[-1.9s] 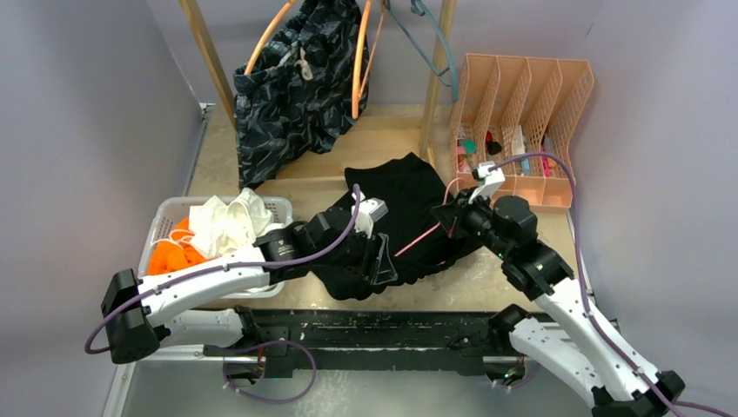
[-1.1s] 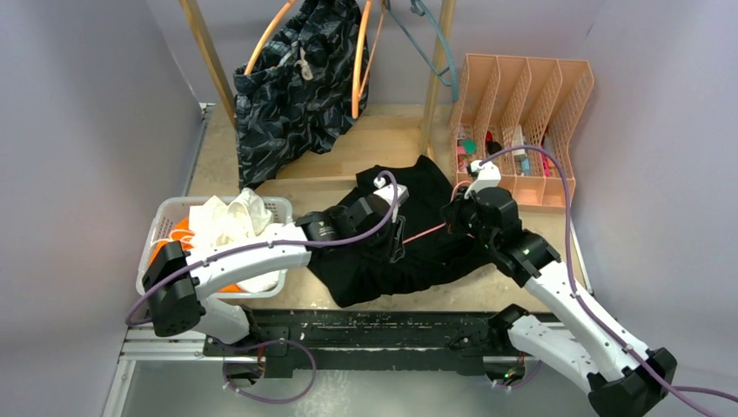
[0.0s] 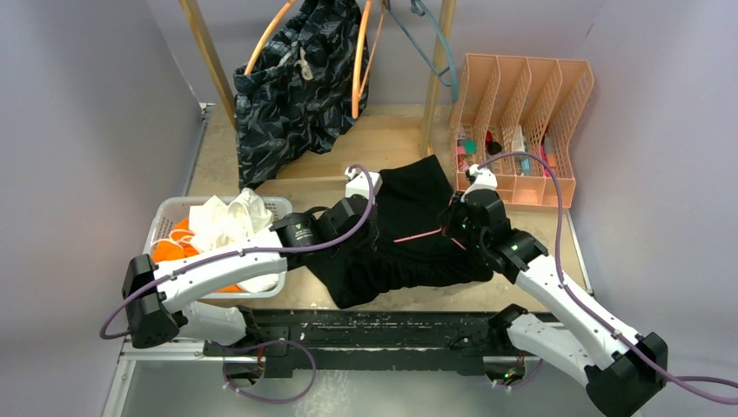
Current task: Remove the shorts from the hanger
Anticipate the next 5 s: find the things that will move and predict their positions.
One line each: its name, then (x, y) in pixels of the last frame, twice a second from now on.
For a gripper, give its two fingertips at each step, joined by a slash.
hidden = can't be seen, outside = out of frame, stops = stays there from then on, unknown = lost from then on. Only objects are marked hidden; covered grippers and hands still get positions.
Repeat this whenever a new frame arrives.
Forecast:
pink wire hanger: (430, 235) (428, 239) (426, 243) (422, 245) (419, 243) (418, 245) (416, 242) (412, 238) (408, 234) (392, 224) (356, 207)
robot's left gripper: (374, 232)/(376, 232) (344, 237)/(347, 237) (337, 238)/(351, 241) (346, 223)/(371, 228) (352, 241)/(377, 250) (370, 270)/(386, 279) (374, 277)/(375, 278) (368, 271)/(369, 272) (365, 272)/(366, 273) (356, 266)/(357, 267) (327, 257)/(329, 258)
robot's right gripper: (441, 216)/(441, 216) (454, 220)/(454, 220) (455, 215)/(455, 215) (441, 214)/(441, 214) (428, 212)/(428, 212) (423, 213)/(423, 213) (422, 212)/(423, 212) (426, 212)/(449, 213) (439, 240)/(461, 250) (455, 234)/(455, 234) (450, 235)/(450, 235)

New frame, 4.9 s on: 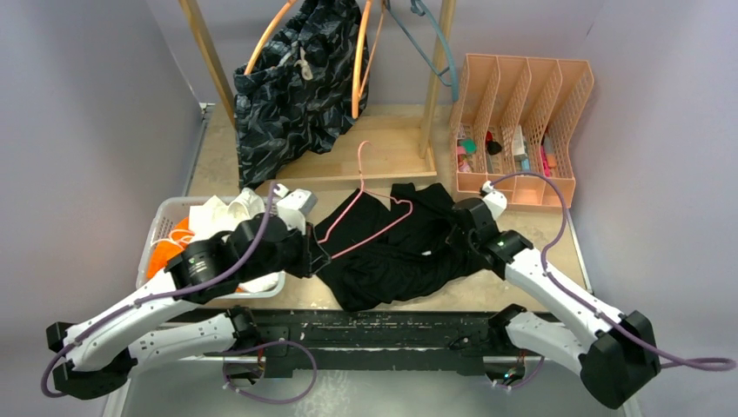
pink wire hanger: (361, 210) (324, 190) (326, 167) (326, 142) (327, 117) (327, 93) (327, 73) (328, 50) (340, 44) (348, 52) (346, 59)
robot's left gripper: (329, 257)/(331, 258) (302, 241)/(304, 241) (312, 217)/(314, 217) (311, 197)/(313, 198) (305, 169)/(307, 169) (308, 136)/(310, 136) (310, 120)/(312, 120) (304, 98)/(306, 98) (326, 84)/(329, 84) (322, 92)/(336, 95) (290, 131)/(327, 136)
robot's right gripper: (452, 234)/(452, 234) (436, 234)/(437, 234) (416, 225)/(431, 227) (417, 219)/(442, 222) (425, 217)/(455, 225) (432, 216)/(463, 225) (432, 219)/(463, 228) (430, 222)/(461, 230) (430, 222)/(461, 230) (429, 223)/(461, 231) (430, 228)/(463, 236)

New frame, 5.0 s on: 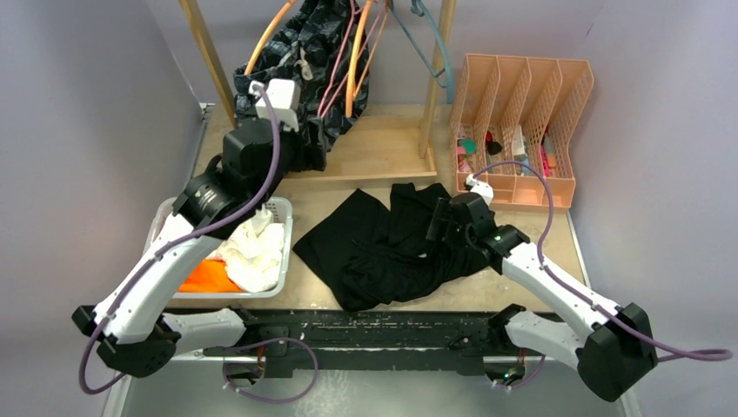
black shorts: (389, 247) (391, 247) (388, 244) (373, 245) (366, 249) stops
robot's left gripper: (289, 134)/(325, 138) (273, 208)/(301, 200) (332, 241)/(350, 237) (302, 223)/(320, 215) (320, 231)/(341, 224) (344, 239)/(366, 233) (340, 237)/(359, 232) (312, 234)/(332, 226) (300, 234)/(321, 225) (307, 231)/(330, 220) (350, 228)/(379, 222)
robot's right gripper: (430, 229)/(463, 236) (424, 237)/(454, 241) (422, 224)/(423, 224) (348, 248)/(349, 247) (383, 249)/(400, 246) (410, 240)/(433, 244) (382, 246)/(401, 247) (414, 222)/(415, 222) (378, 234)/(380, 234) (356, 262)/(373, 251) (408, 252)/(438, 261)

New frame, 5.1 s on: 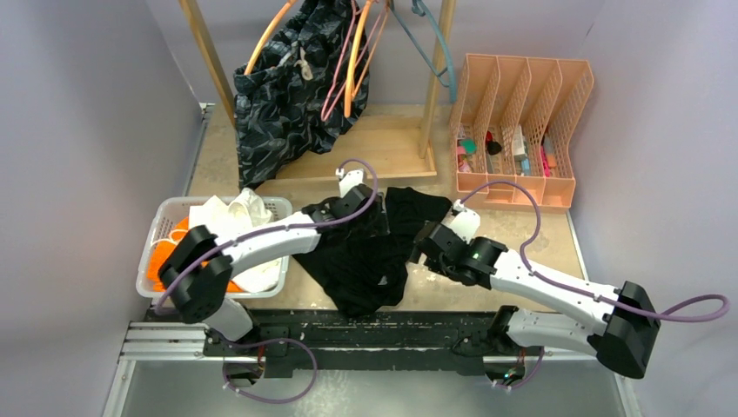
black shorts: (366, 248) (366, 249) (367, 253) (370, 249) (368, 242) (361, 251) (368, 250) (365, 254) (331, 240) (288, 227) (245, 214)
robot's left gripper: (356, 229)/(386, 226) (365, 242)/(394, 247) (375, 246)/(391, 250) (368, 241)/(374, 243) (351, 210)/(358, 211) (344, 249)/(369, 251) (349, 248)/(377, 253) (356, 252)/(363, 252) (308, 209)/(317, 206) (246, 176)/(255, 172) (197, 156)/(206, 150)
robot's right gripper: (416, 253)/(447, 265) (425, 243)/(455, 258) (438, 240)/(465, 259) (441, 236)/(469, 255) (431, 233)/(462, 248) (429, 229)/(459, 242) (422, 233)/(454, 243) (429, 225)/(462, 237) stops

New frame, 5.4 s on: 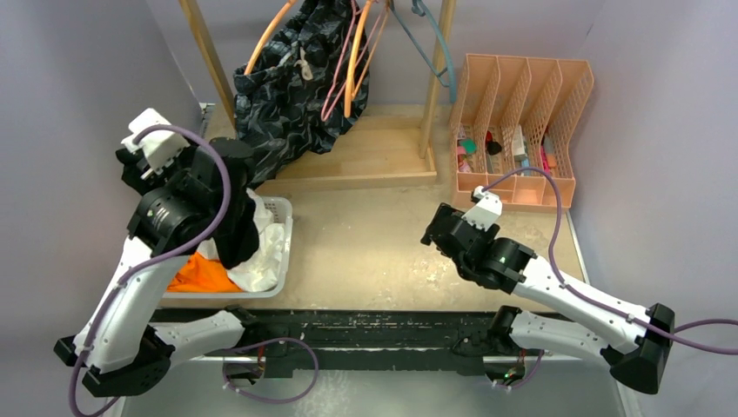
black shorts: (213, 205) (220, 225) (228, 243) (238, 247) (243, 246) (244, 245) (244, 251) (241, 256) stops
robot's left gripper: (163, 162)/(172, 154) (209, 208)/(217, 203) (176, 223)/(183, 215) (223, 261)/(227, 253) (220, 251)/(229, 230) (182, 233)/(194, 204) (265, 253)/(275, 233) (207, 216)/(221, 190) (232, 273)/(245, 249) (203, 224)/(218, 197) (220, 180)/(248, 164)
robot's right gripper: (429, 227)/(462, 240) (426, 229)/(459, 241) (427, 228)/(461, 240) (427, 231)/(461, 242) (429, 230)/(463, 241) (429, 230)/(463, 241) (423, 229)/(458, 239) (423, 229)/(457, 239) (424, 229)/(458, 239) (425, 228)/(459, 238) (418, 221)/(453, 228)

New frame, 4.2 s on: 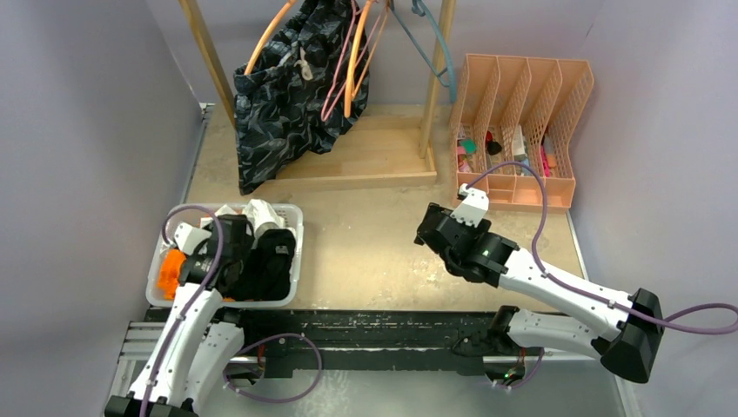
dark patterned shorts: (297, 90) (297, 90) (297, 90) (298, 90) (302, 91) (303, 91) (302, 90) (309, 90) (320, 92) (324, 101) (322, 135)
orange hanger: (280, 23) (280, 23) (280, 23) (280, 23) (282, 21) (279, 19) (273, 17) (273, 16) (274, 17) (267, 33) (278, 83)
robot's left gripper: (231, 265)/(242, 241) (200, 206)/(222, 182) (224, 150)/(255, 139) (225, 109)/(259, 103) (258, 101)/(277, 101) (269, 99)/(289, 100) (271, 88)/(279, 88) (282, 84)/(286, 84) (289, 68)/(292, 67) (280, 92)/(283, 91) (280, 130)/(283, 129)
robot's right gripper: (425, 228)/(459, 238) (424, 227)/(458, 237) (414, 218)/(450, 221) (413, 227)/(448, 228) (415, 229)/(450, 230) (417, 226)/(452, 229) (420, 228)/(455, 232) stops

